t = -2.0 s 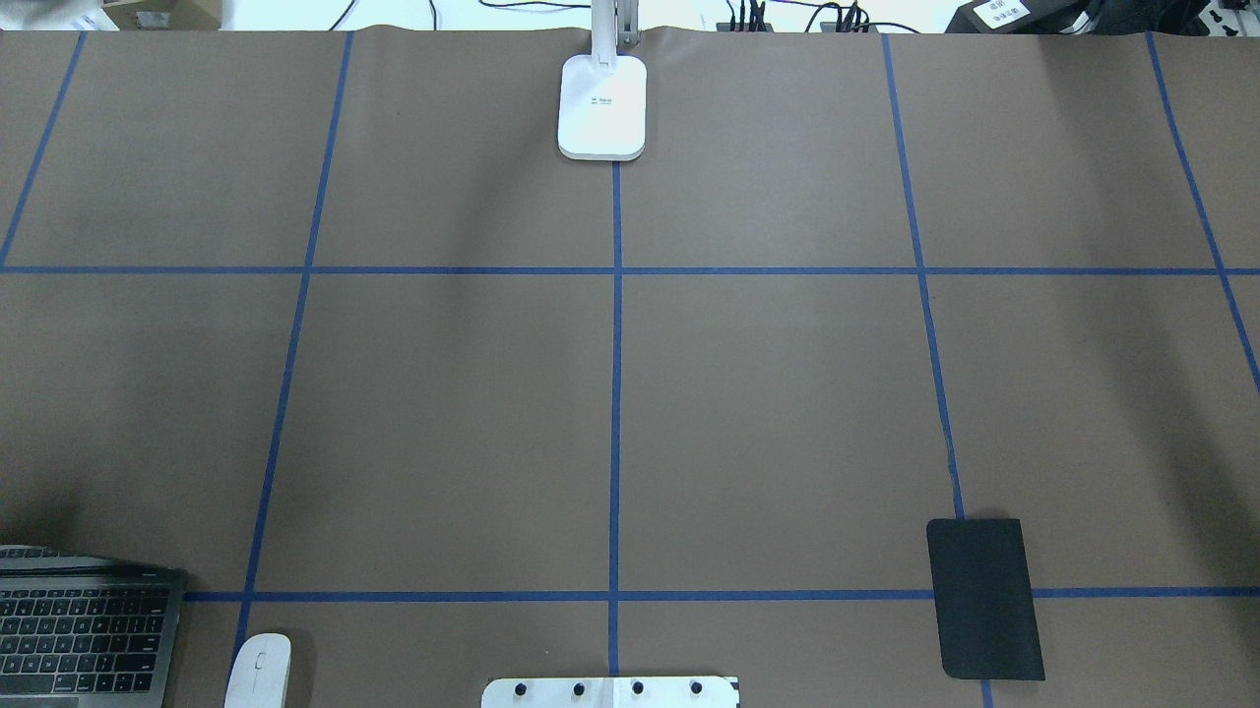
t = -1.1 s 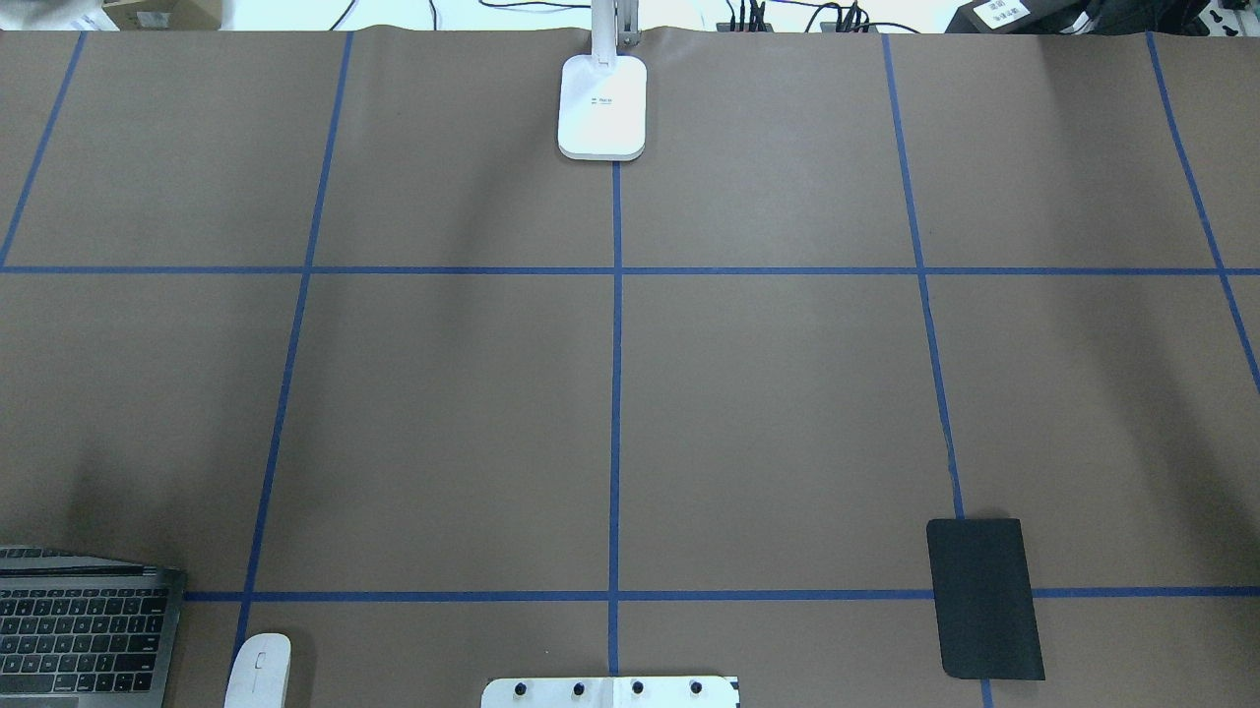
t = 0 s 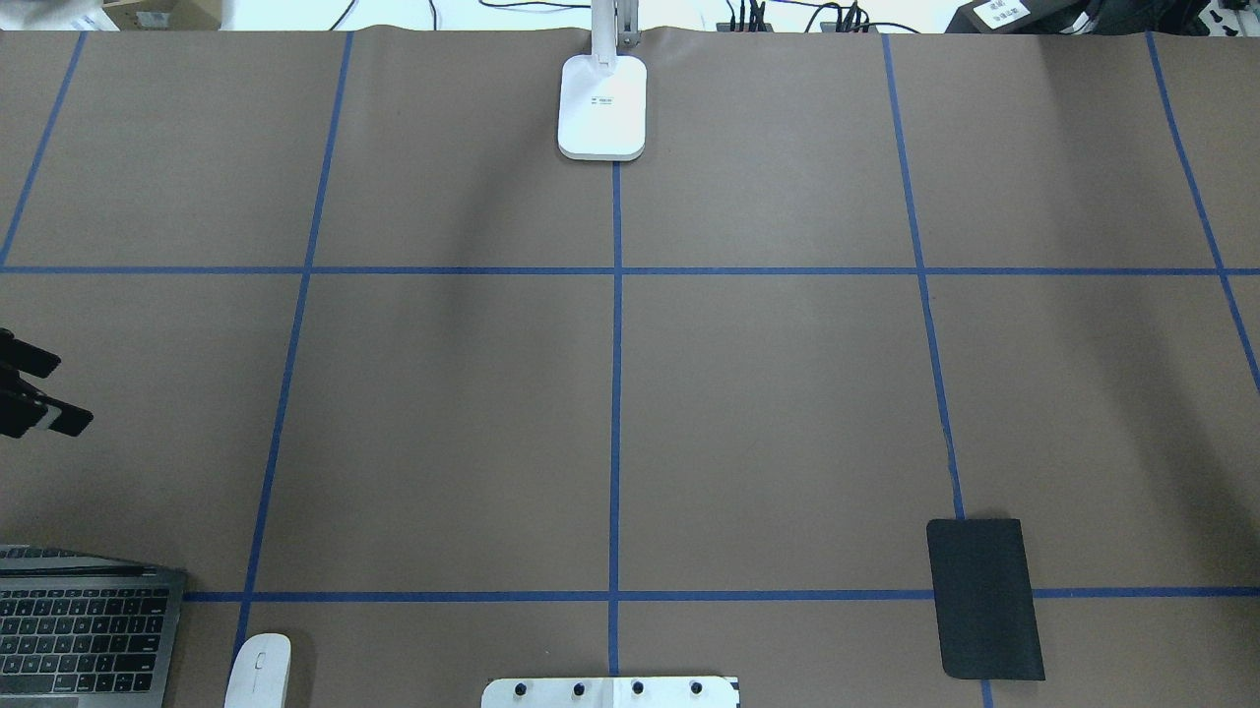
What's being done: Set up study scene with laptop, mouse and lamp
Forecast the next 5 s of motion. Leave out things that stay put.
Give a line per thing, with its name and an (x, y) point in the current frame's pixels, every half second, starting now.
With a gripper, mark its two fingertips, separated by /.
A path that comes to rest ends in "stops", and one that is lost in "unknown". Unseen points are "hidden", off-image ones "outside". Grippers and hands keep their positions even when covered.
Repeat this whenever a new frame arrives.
robot's left gripper: (53, 369)/(83, 422) (113, 421)/(121, 492) (69, 455)/(64, 535) (49, 489)/(43, 569) (67, 513)/(56, 596) (74, 525)/(59, 612) (50, 543)/(31, 625) (52, 542)/(33, 609) (44, 541)/(23, 602) (38, 551)/(19, 599) (29, 553)/(22, 570)

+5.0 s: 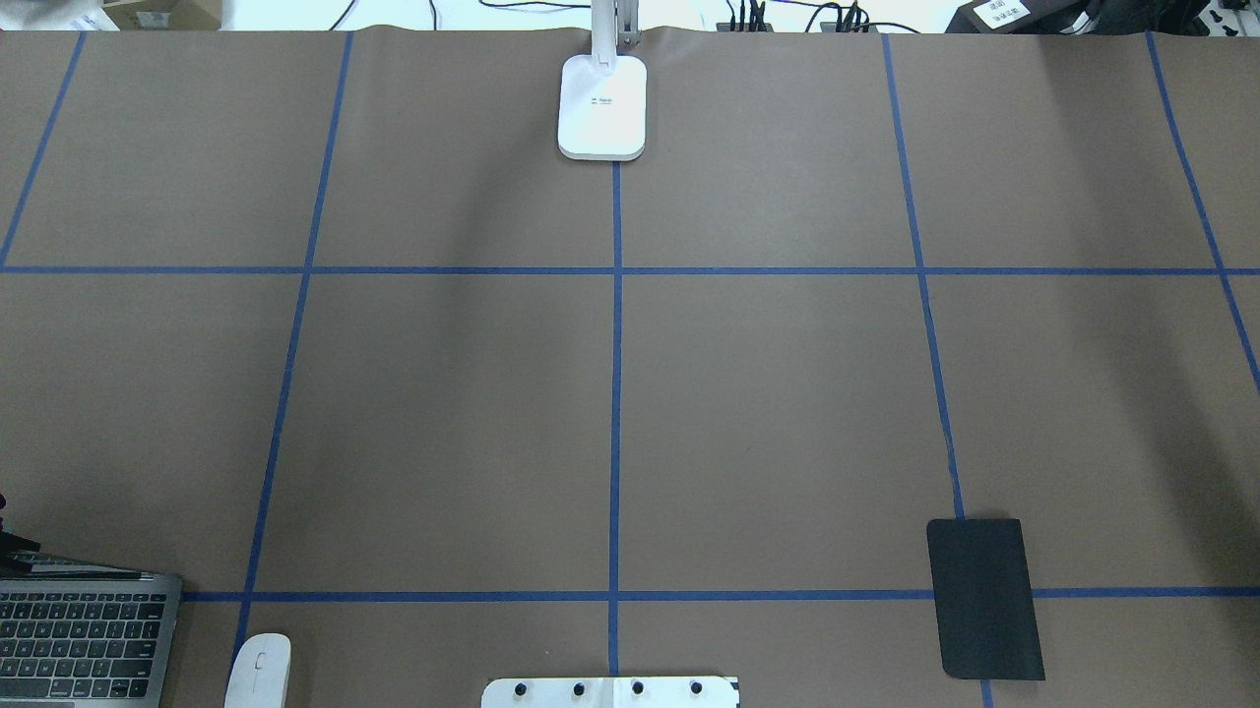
grey open laptop: (63, 647) (63, 649) (66, 617) (85, 572) (118, 520) (178, 416) (260, 340) (336, 283) (381, 288) (426, 326) (438, 314)
robot's left gripper: (29, 552)/(22, 570) (13, 532)/(11, 538) (3, 499)/(2, 505) (22, 460)/(20, 466) (66, 392)/(65, 398) (141, 292)/(141, 298) (266, 217)/(266, 222) (351, 165)/(351, 170) (452, 207)/(452, 213) (491, 212)/(491, 217) (506, 196)/(506, 200)

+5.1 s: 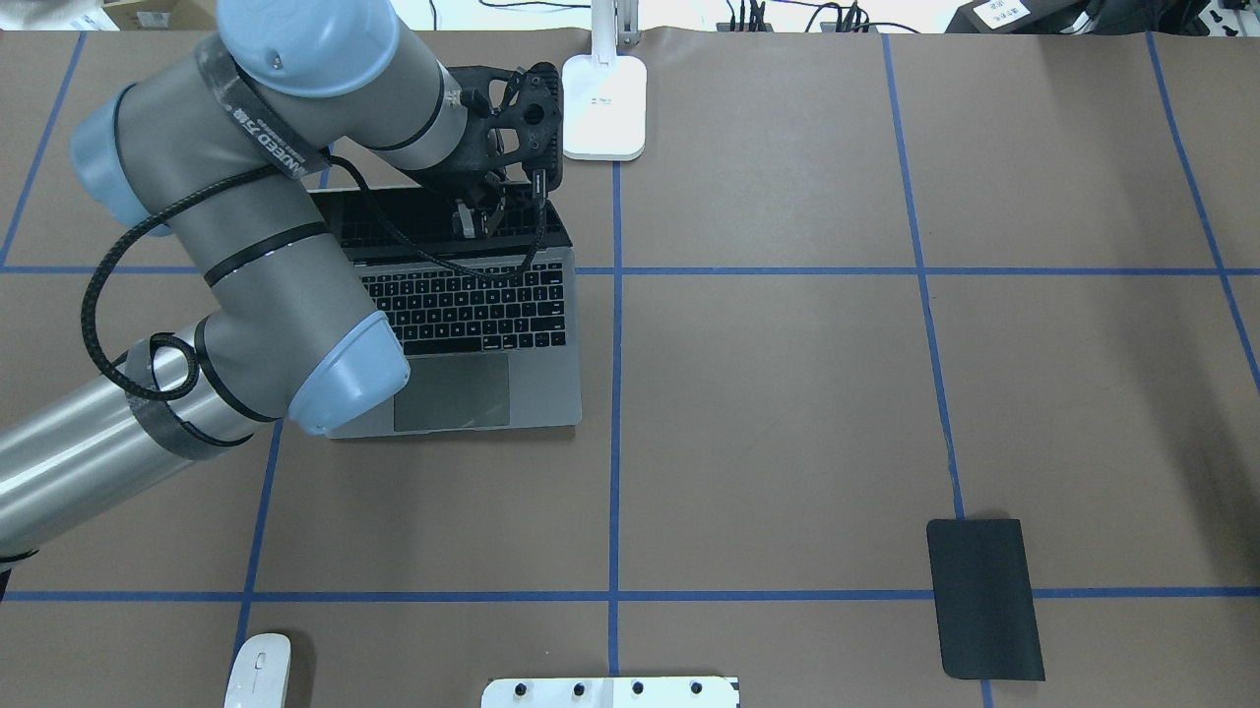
robot's left gripper: (507, 196)/(507, 201) (510, 202)/(510, 206) (531, 216)/(530, 221) (535, 217)/(535, 226) (535, 199)/(533, 237) (520, 180)/(524, 251) (402, 220)/(416, 309) (200, 258)/(227, 332) (58, 285)/(96, 349) (32, 301)/(89, 350) (28, 307)/(91, 348)
robot's right gripper: outside outside outside outside outside outside outside (1197, 372)/outside (1064, 472)/(1135, 461) (1038, 515)/(1109, 510) (1038, 533)/(1109, 532)

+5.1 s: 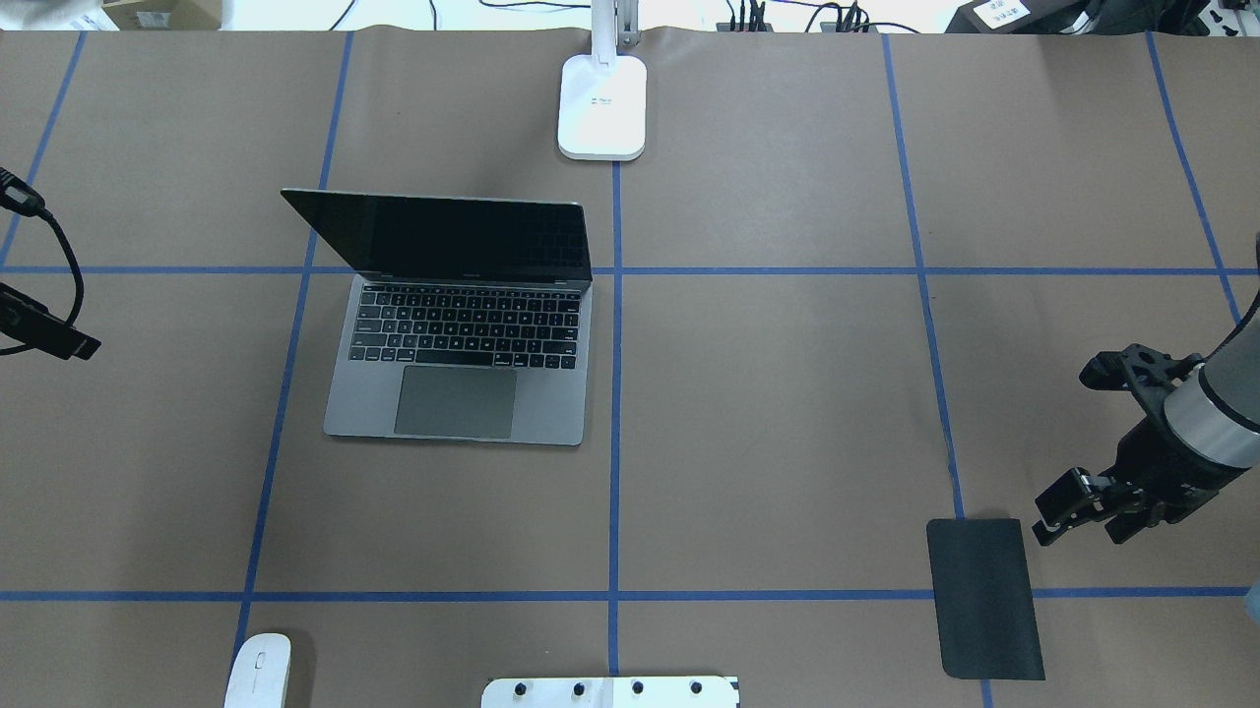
black mouse pad: (984, 598) (984, 598) (984, 598) (984, 598) (984, 598) (984, 599) (984, 602) (984, 606) (983, 600) (976, 569) (918, 437)
robot's left gripper: (26, 308)/(89, 350) (25, 308)/(88, 350) (24, 309)/(86, 352) (25, 308)/(87, 351) (27, 304)/(88, 348) (26, 306)/(87, 350) (26, 307)/(87, 351) (26, 307)/(87, 351) (25, 306)/(86, 351) (26, 309)/(91, 348) (39, 336)/(120, 347)
robot's right gripper: (1038, 538)/(1107, 536) (1002, 551)/(1067, 547) (980, 552)/(1043, 546) (988, 559)/(1048, 554) (991, 566)/(1043, 562) (995, 570)/(1032, 567) (996, 572)/(1033, 569) (1008, 577)/(1018, 576) (1010, 572)/(1013, 572) (1001, 525)/(1003, 525) (939, 410)/(940, 410)

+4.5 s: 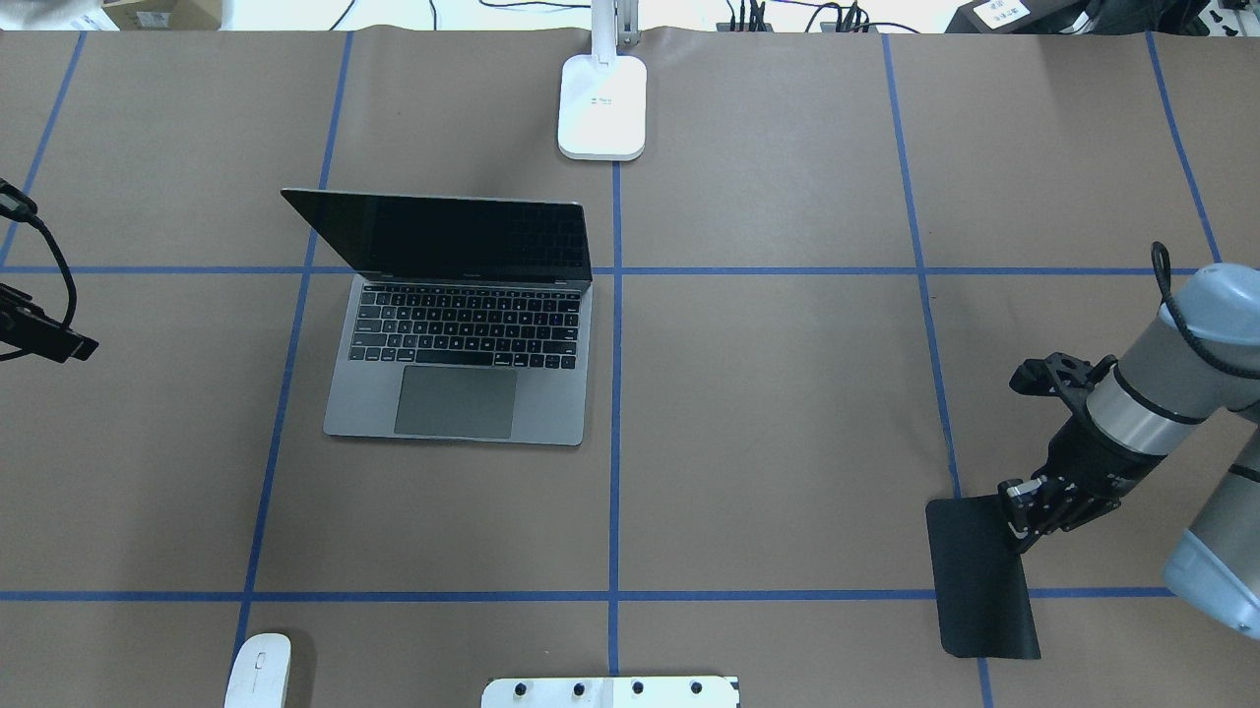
black mouse pad: (980, 578) (922, 446) (846, 364) (786, 300) (765, 279) (733, 297) (703, 315) stops
robot's left gripper: (26, 308)/(90, 349) (38, 331)/(118, 343) (40, 411)/(129, 410) (100, 507)/(192, 499) (163, 630)/(255, 618) (181, 686)/(273, 678) (191, 689)/(282, 682) (201, 686)/(289, 682) (226, 681)/(310, 679) stops
robot's right gripper: (1003, 530)/(1004, 530) (946, 419)/(947, 419) (850, 318)/(852, 318) (794, 261)/(795, 261) (749, 216)/(750, 216) (741, 218)/(742, 217) (718, 222)/(750, 212) (706, 221)/(784, 194) (714, 224)/(791, 197) stops

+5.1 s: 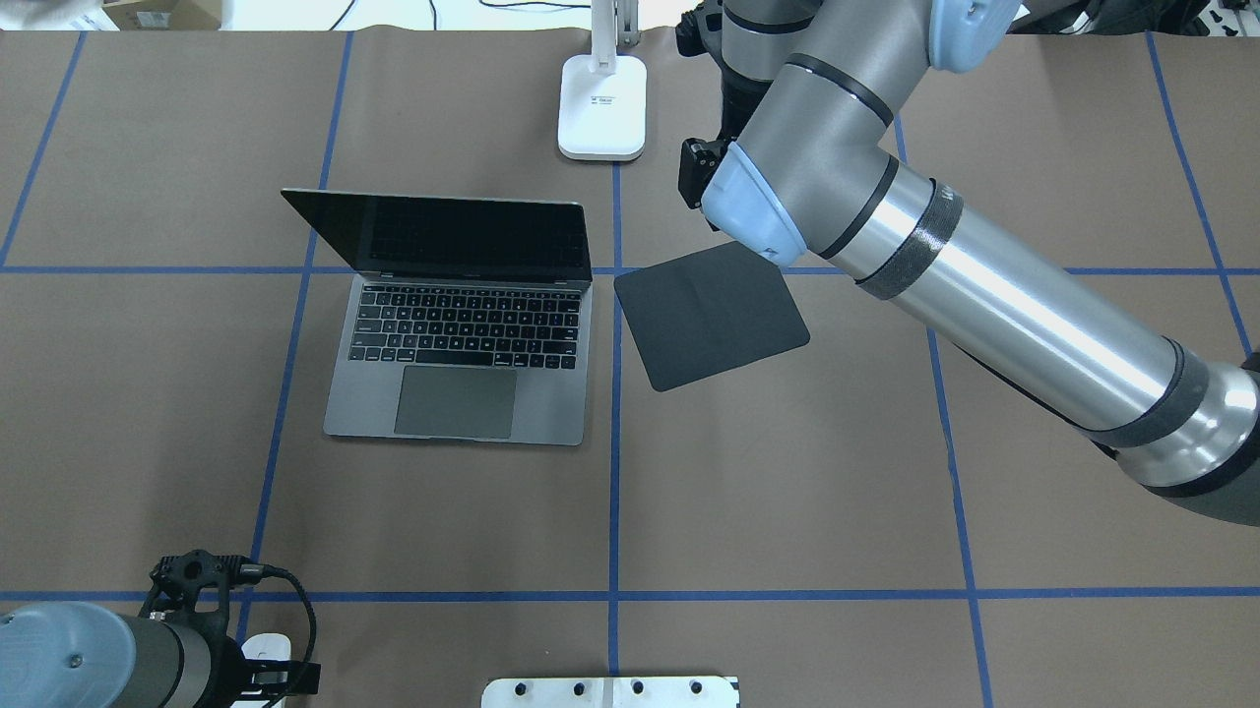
white computer mouse: (258, 678) (263, 678) (270, 678) (275, 679) (278, 680) (281, 682) (297, 681) (311, 649) (405, 573) (492, 472) (572, 418)
robot's left gripper: (224, 685)/(304, 682) (232, 685)/(308, 683) (240, 684)/(307, 683) (245, 684)/(305, 683) (251, 685)/(307, 683) (253, 687)/(307, 686) (275, 683)/(329, 682) (283, 646)/(338, 643) (378, 568)/(432, 568) (460, 467)/(515, 467) (542, 411)/(595, 409)
robot's right gripper: (717, 225)/(795, 198) (719, 223)/(797, 196) (719, 224)/(797, 196) (720, 224)/(797, 196) (720, 225)/(798, 197) (722, 225)/(799, 197) (725, 227)/(802, 199) (733, 231)/(809, 204) (762, 237)/(836, 208) (780, 232)/(854, 203) (793, 231)/(868, 202)

